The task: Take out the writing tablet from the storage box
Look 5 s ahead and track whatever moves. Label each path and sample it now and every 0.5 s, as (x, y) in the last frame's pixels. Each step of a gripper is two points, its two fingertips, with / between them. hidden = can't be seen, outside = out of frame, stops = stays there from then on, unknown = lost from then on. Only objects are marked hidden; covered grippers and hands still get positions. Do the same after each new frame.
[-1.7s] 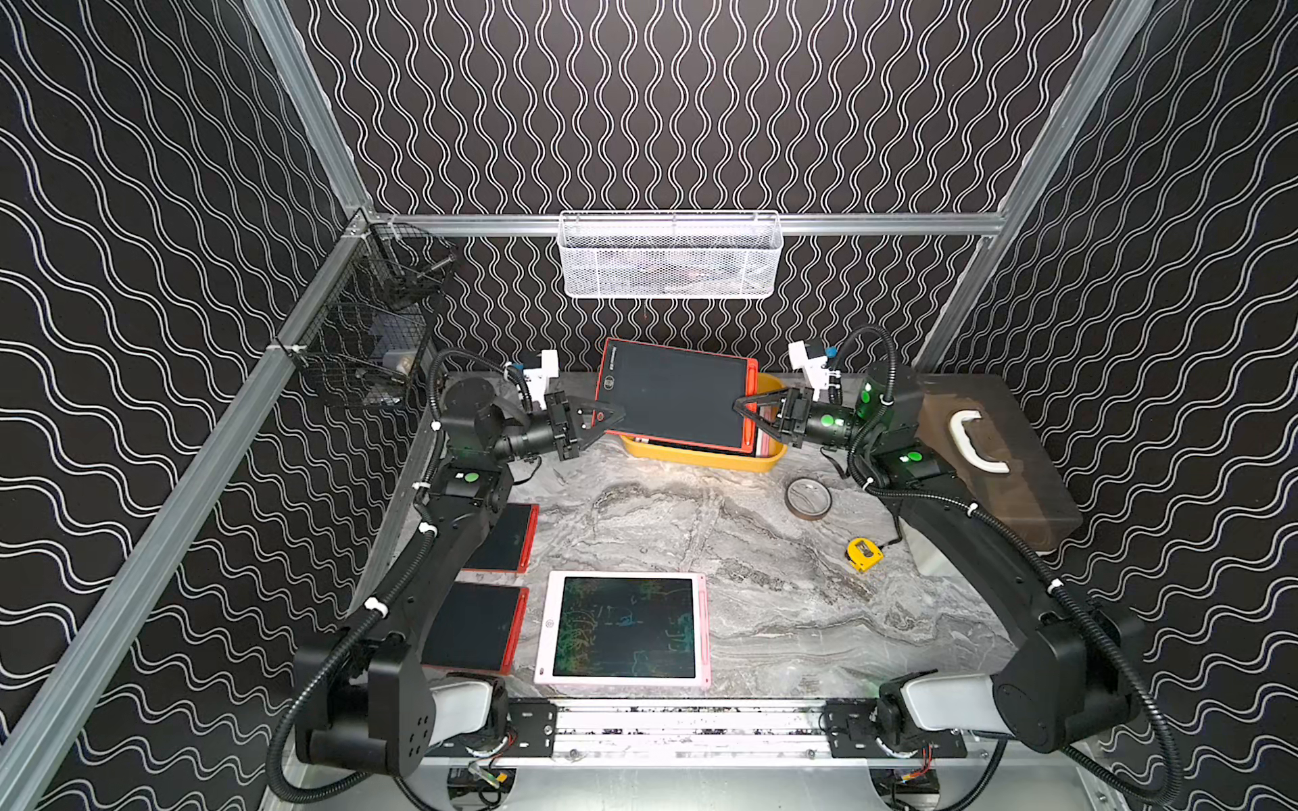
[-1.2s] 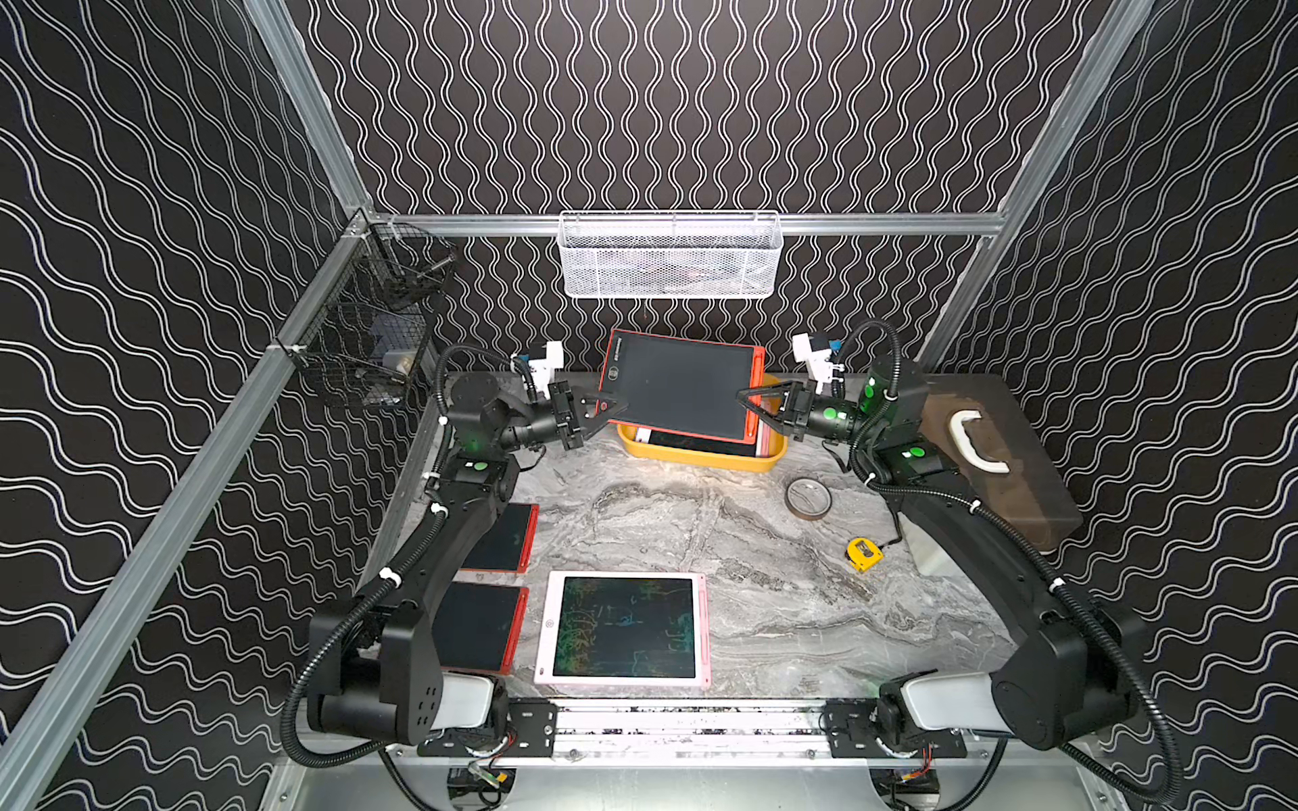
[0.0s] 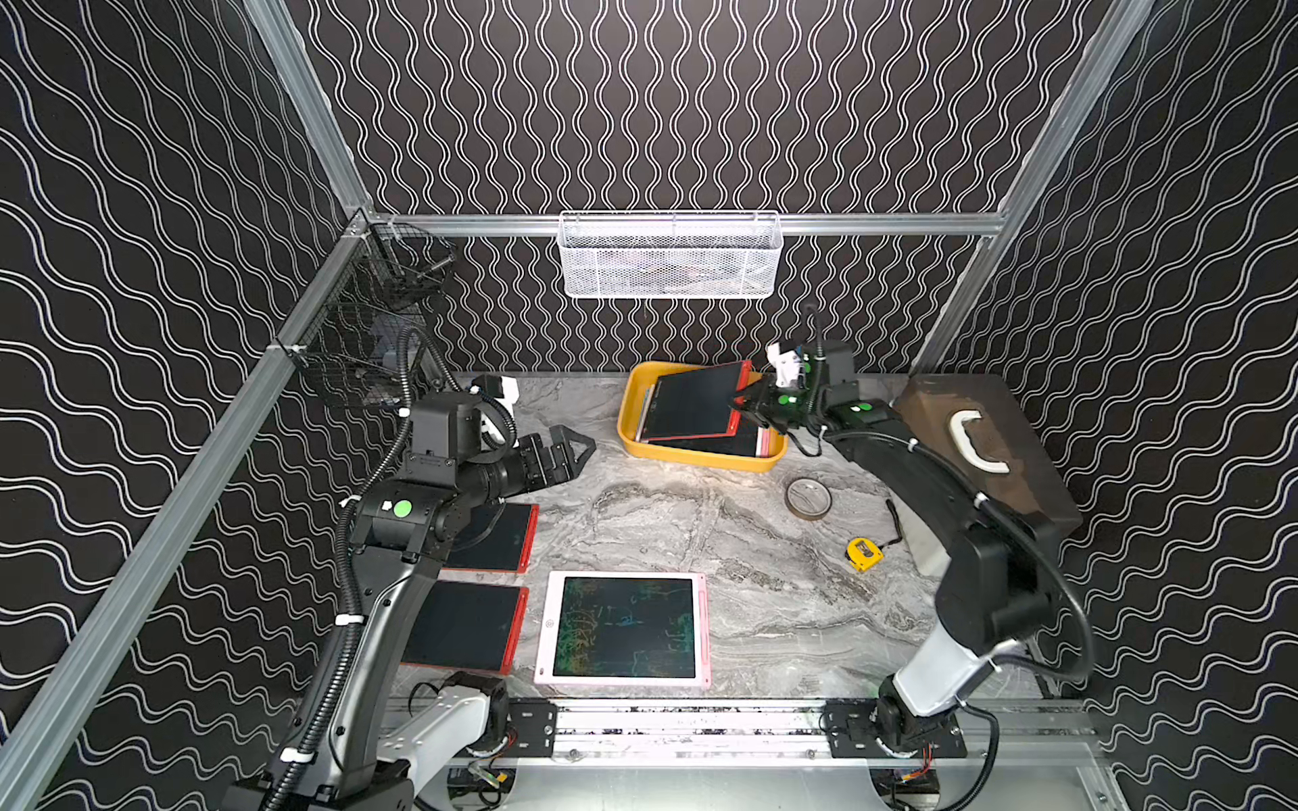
red writing tablet: (696, 401) (635, 377) (586, 413) (557, 428) (542, 430) (538, 435) (543, 439) (546, 442) (548, 442) (545, 443) (533, 448)
white and pink writing tablet: (702, 420) (702, 420) (703, 420) (700, 423) (696, 433) (716, 435) (750, 431) (769, 429) stops
yellow storage box: (704, 416) (704, 416) (704, 416) (700, 418) (695, 427) (716, 430) (753, 426) (772, 424) stops
tape roll: (807, 497) (807, 497) hidden (807, 497) (807, 497) hidden hidden hidden (834, 509) stops
robot's left gripper: (549, 458)/(594, 444) (547, 401)/(597, 393) (539, 397)/(592, 393) (538, 409)/(591, 405) (525, 425)/(581, 421) (518, 428)/(575, 424) (519, 429)/(576, 424) (541, 436)/(592, 434) (566, 434)/(610, 441) (563, 426)/(601, 432) (549, 438)/(581, 437)
robot's right gripper: (729, 397)/(730, 397) (665, 372)/(666, 373) (621, 397)/(621, 398) (594, 415)/(595, 416) (569, 426)/(570, 427) (569, 414)/(581, 420) (606, 428)/(626, 433) (676, 382)/(699, 387) (737, 361)/(774, 368) (761, 368)/(799, 376) (757, 368)/(792, 377)

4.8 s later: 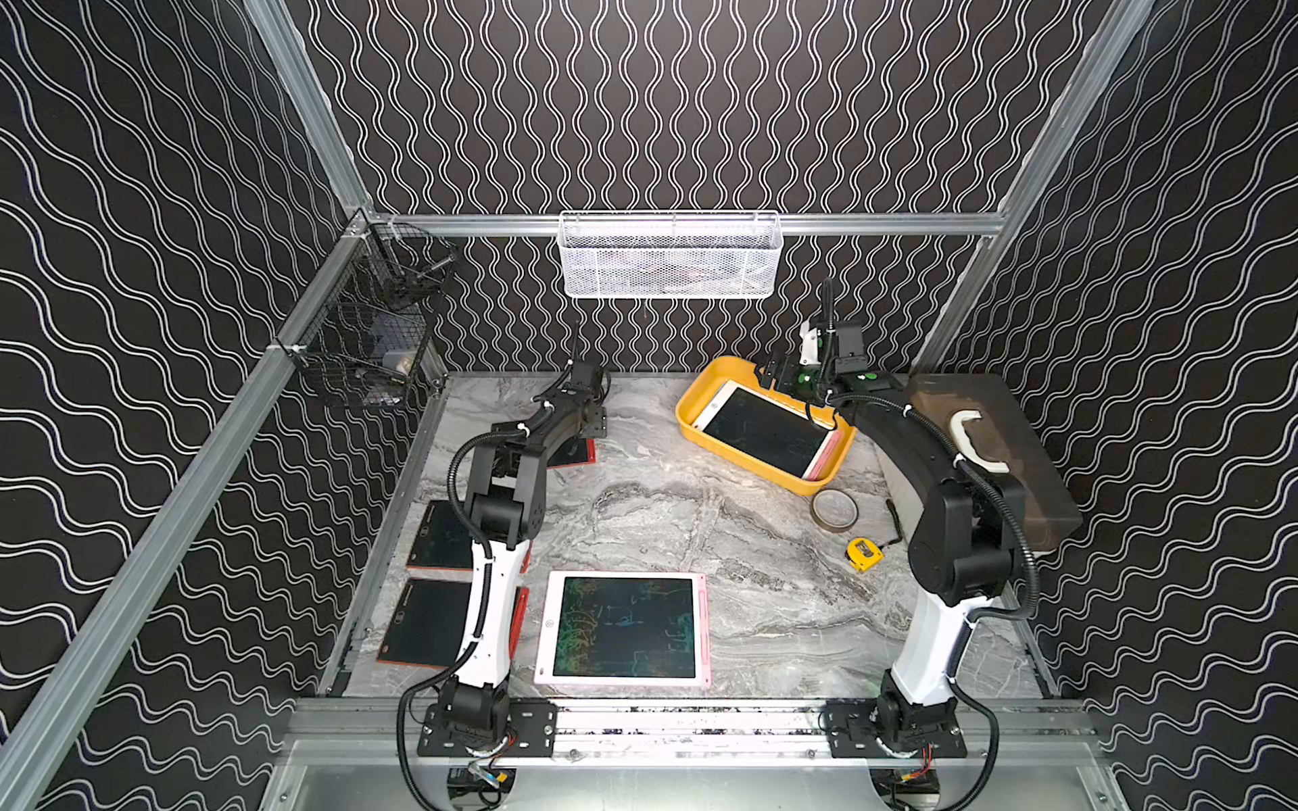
red writing tablet: (542, 444) (519, 454) (501, 460) (489, 462) stops
white and pink writing tablet: (767, 432) (767, 432) (767, 432) (767, 432) (767, 432) (767, 432) (745, 430) (700, 453) (674, 470) stops
yellow storage box: (767, 426) (767, 426) (767, 426) (767, 426) (767, 426) (767, 426) (743, 424) (700, 446) (676, 461) stops
robot's left gripper: (557, 431)/(591, 432) (541, 449)/(572, 447) (526, 462)/(556, 460) (514, 466)/(544, 464) (510, 469)/(543, 467) (534, 440)/(576, 438) (559, 413)/(605, 413) (590, 433)/(636, 433) (610, 470)/(655, 473) (604, 465)/(648, 471) (612, 462)/(654, 463)
robot's right gripper: (759, 368)/(795, 377) (756, 370)/(790, 381) (758, 378)/(793, 390) (758, 381)/(793, 393) (764, 385)/(799, 397) (830, 415)/(867, 435) (821, 463)/(829, 467) (761, 477)/(764, 477) (747, 490)/(750, 491) stops

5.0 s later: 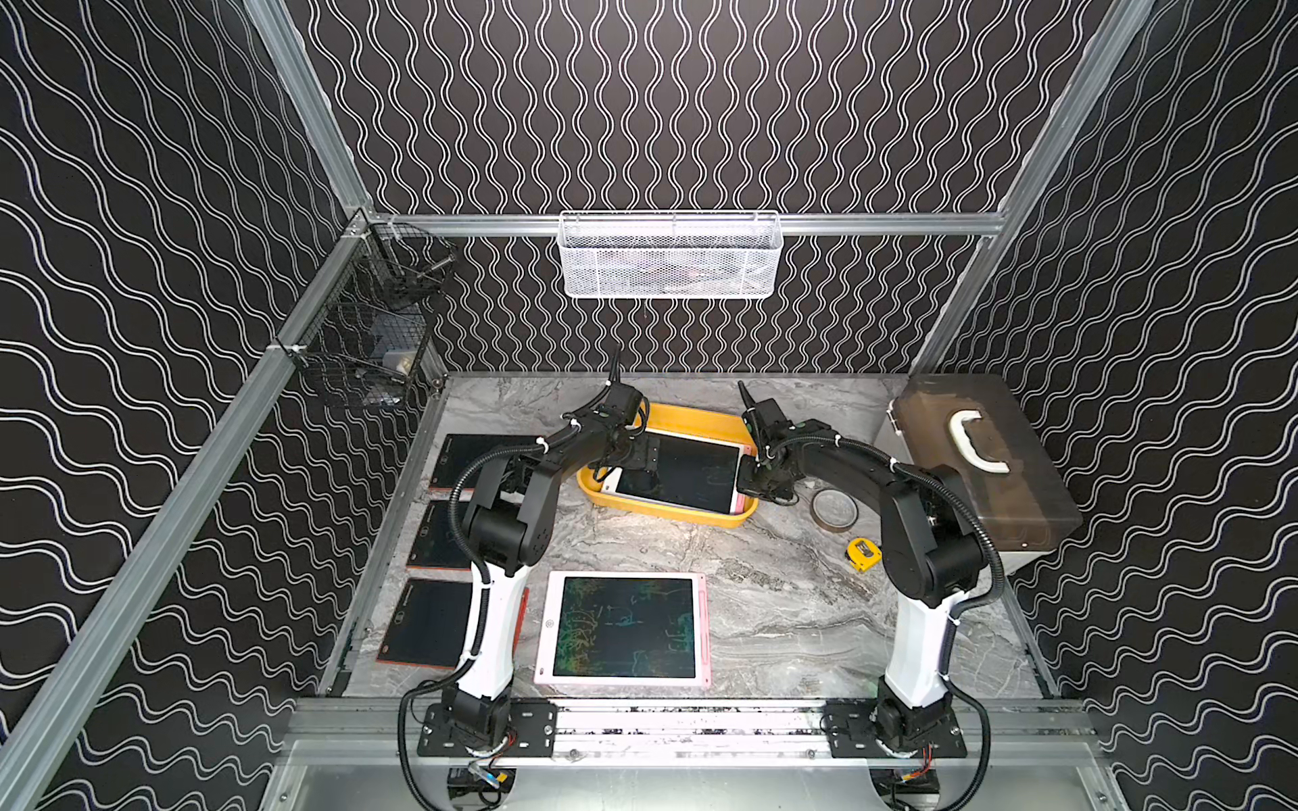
white and pink writing tablet: (675, 472) (681, 464) (681, 456) (684, 452) (688, 433) (690, 427) (691, 422) (671, 395) (647, 374) (642, 376) (644, 389)
yellow storage box: (671, 462) (673, 460) (673, 460) (673, 458) (671, 452) (669, 448) (673, 444) (694, 428) (715, 412) (748, 408) (772, 410)
robot's left gripper: (612, 462)/(654, 463) (619, 446)/(664, 448) (625, 432)/(672, 433) (629, 430)/(668, 432) (660, 442)/(681, 438) (651, 428)/(670, 423) (656, 423)/(659, 422) (635, 400)/(638, 399) (602, 381)/(605, 379) (601, 387)/(603, 385) (600, 395)/(603, 393)
robot's right gripper: (747, 490)/(750, 490) (751, 489)/(753, 489) (751, 488)/(753, 488) (751, 487)/(753, 488) (748, 478)/(751, 478) (747, 473)/(749, 473) (750, 470)/(752, 471) (767, 456)/(769, 456) (789, 425)/(791, 425) (830, 428)/(832, 428) (846, 407)/(870, 408)

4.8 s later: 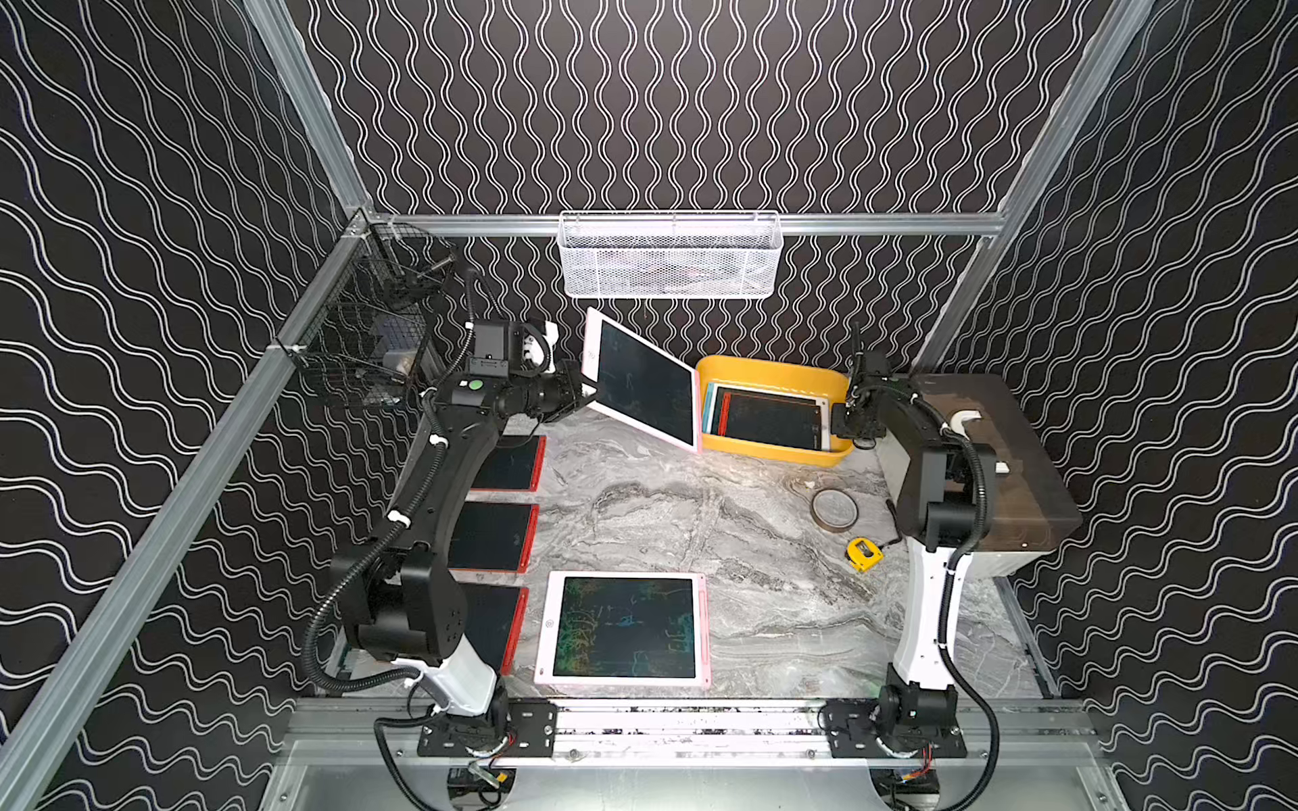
white and pink writing tablet: (643, 381) (646, 401) (658, 426) (677, 439) (695, 423) (706, 412) (706, 420) (717, 438) (687, 476) (653, 497) (641, 503)
robot's left gripper: (601, 390)/(603, 389) (600, 404)/(602, 403) (607, 439)/(609, 437) (619, 454)/(621, 452) (631, 437)/(633, 435) (644, 418)/(645, 416) (647, 427)/(655, 416) (595, 431)/(628, 411) (580, 452)/(623, 440) (572, 485)/(618, 475) (570, 481)/(617, 470)
robot's right gripper: (845, 429)/(856, 429) (839, 371)/(871, 379) (750, 447)/(766, 461) (742, 460)/(748, 469) (771, 443)/(771, 447) (774, 431)/(774, 434) (774, 433)/(773, 434) (781, 442)/(781, 443) (730, 474)/(731, 475) (701, 491)/(702, 492) (688, 482)/(689, 483)

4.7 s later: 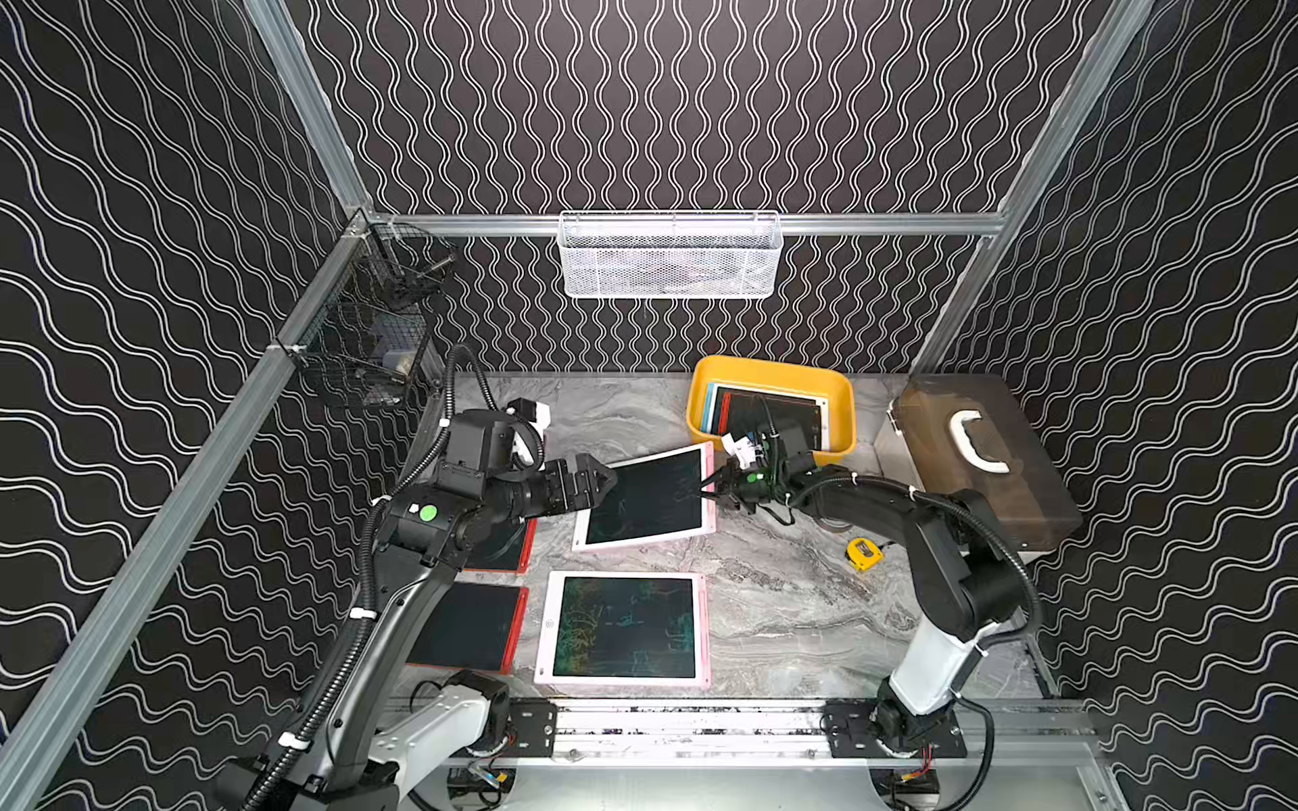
white and pink writing tablet: (647, 499) (637, 506) (626, 513) (621, 511) (620, 509) (627, 519) stops
robot's left gripper: (570, 487)/(616, 477) (572, 479)/(619, 468) (573, 476)/(620, 467) (574, 477)/(621, 469) (577, 478)/(624, 471) (579, 481)/(626, 474) (579, 482)/(626, 475) (579, 485)/(626, 478) (579, 487)/(625, 480) (580, 515)/(626, 506) (551, 526)/(598, 514)
robot's right gripper: (694, 489)/(695, 490) (685, 489)/(686, 490) (673, 505)/(674, 506) (675, 507)/(676, 507) (674, 507)/(675, 507) (680, 519)/(688, 523) (680, 512)/(694, 518) (681, 518)/(697, 522) (688, 516)/(705, 520) (688, 523)/(706, 526) (687, 526)/(706, 528)

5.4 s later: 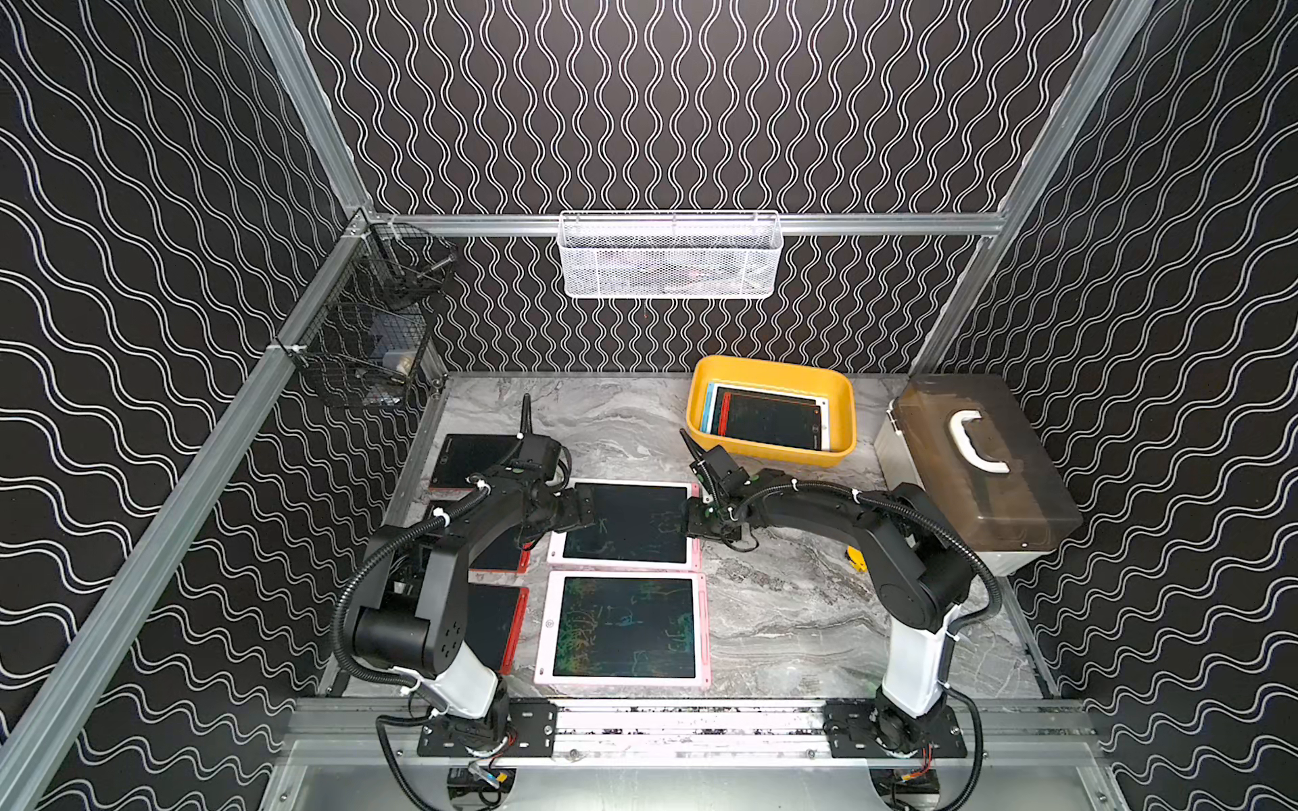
yellow storage box: (771, 410) (771, 410) (771, 410) (771, 410) (771, 410) (771, 410) (771, 410) (772, 403) (760, 403) (721, 423) (697, 461)
robot's left gripper: (545, 530)/(592, 518) (550, 533)/(595, 520) (552, 529)/(596, 516) (554, 536)/(598, 521) (543, 523)/(590, 510) (556, 468)/(604, 457) (594, 428)/(640, 421) (588, 414)/(636, 408) (610, 417)/(656, 412) (631, 413)/(677, 413) (636, 449)/(682, 452)
robot's right gripper: (680, 527)/(699, 529) (673, 523)/(694, 525) (674, 520)/(694, 522) (677, 520)/(698, 522) (685, 512)/(712, 513) (765, 452)/(801, 459) (851, 434)/(883, 446) (851, 434)/(858, 437) (832, 435)/(835, 436) (798, 437)/(800, 438) (783, 478)/(786, 479)

